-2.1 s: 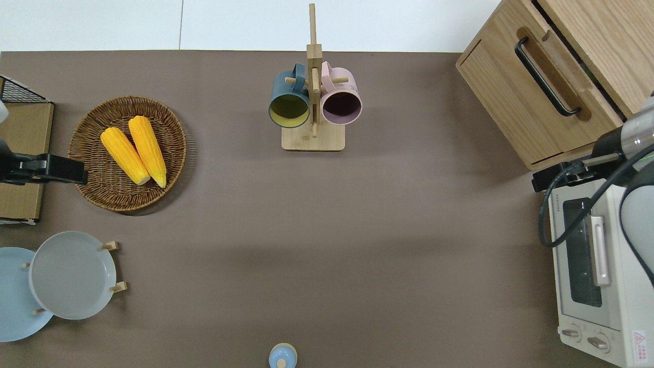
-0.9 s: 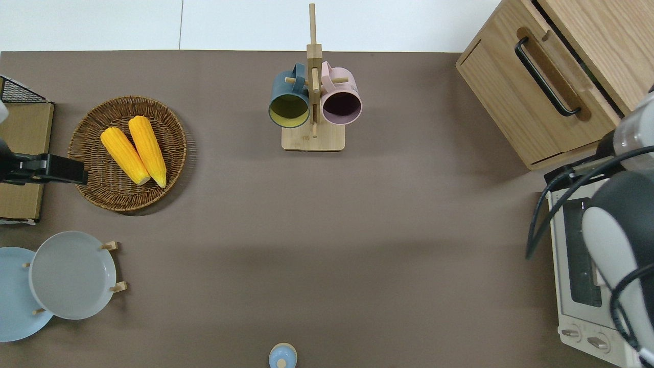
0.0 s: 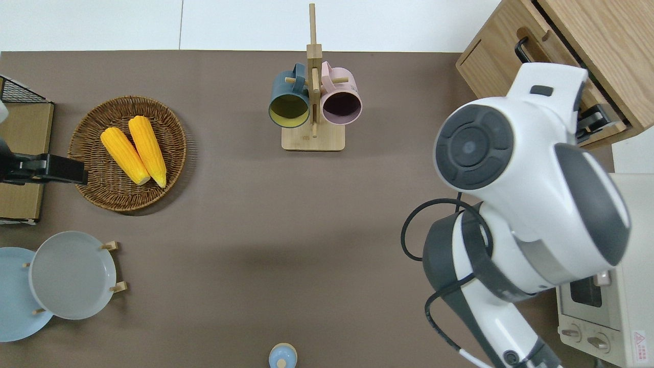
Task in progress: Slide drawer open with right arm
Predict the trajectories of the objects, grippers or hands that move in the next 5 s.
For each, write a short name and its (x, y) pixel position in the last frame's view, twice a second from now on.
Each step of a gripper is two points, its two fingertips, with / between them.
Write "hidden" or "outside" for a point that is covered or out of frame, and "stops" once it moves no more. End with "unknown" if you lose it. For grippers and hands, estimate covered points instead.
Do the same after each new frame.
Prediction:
right gripper: (607, 120)/(601, 108) (582, 100)/(575, 89) (558, 90)/(552, 81) (553, 87)/(547, 81) (555, 82)/(548, 81) (559, 77)/(552, 81) (560, 74)/(553, 81) (557, 74)/(551, 80) (554, 75)/(548, 80) (550, 77)/(546, 82) (540, 82)/(537, 87)

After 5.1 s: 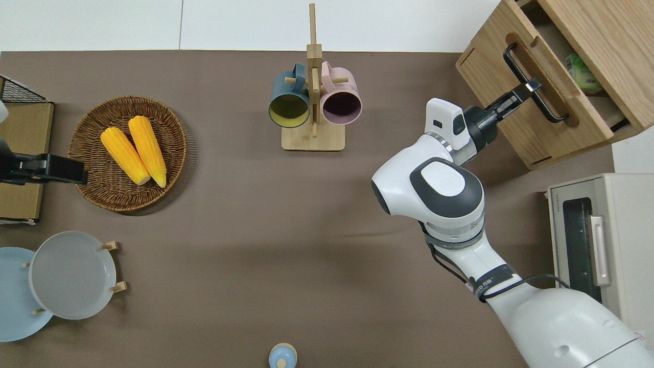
wooden drawer with black handle: (605, 47) (582, 61) (554, 77) (530, 93) (513, 104) (508, 107) stops
small green carton: (586, 74) (563, 86) (537, 102) (515, 117) (499, 128) (494, 132) stops
right gripper: (539, 83)/(535, 88) (514, 97)/(511, 103) (484, 115)/(482, 121) (459, 132)/(457, 138) (441, 145)/(439, 150) (436, 148)/(434, 154) (434, 149)/(432, 156) (424, 156)/(423, 162) (423, 159)/(424, 164) (422, 164)/(425, 169) (439, 164)/(443, 175)

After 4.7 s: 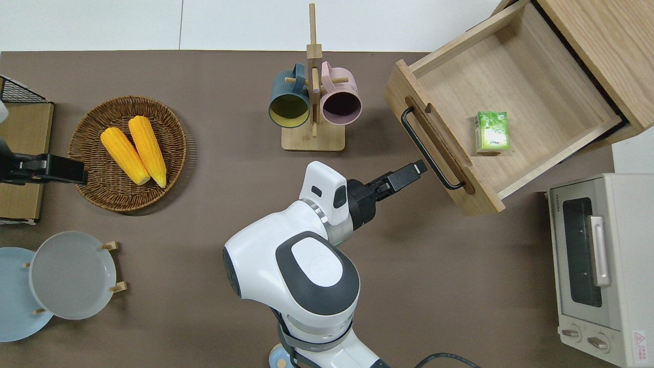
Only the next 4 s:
right gripper: (422, 163)/(425, 170) (450, 165)/(455, 177) (519, 172)/(524, 185) (527, 173)/(531, 186) (536, 175)/(537, 188) (544, 176)/(544, 189) (556, 180)/(556, 193) (568, 180)/(569, 194) (564, 180)/(565, 194)

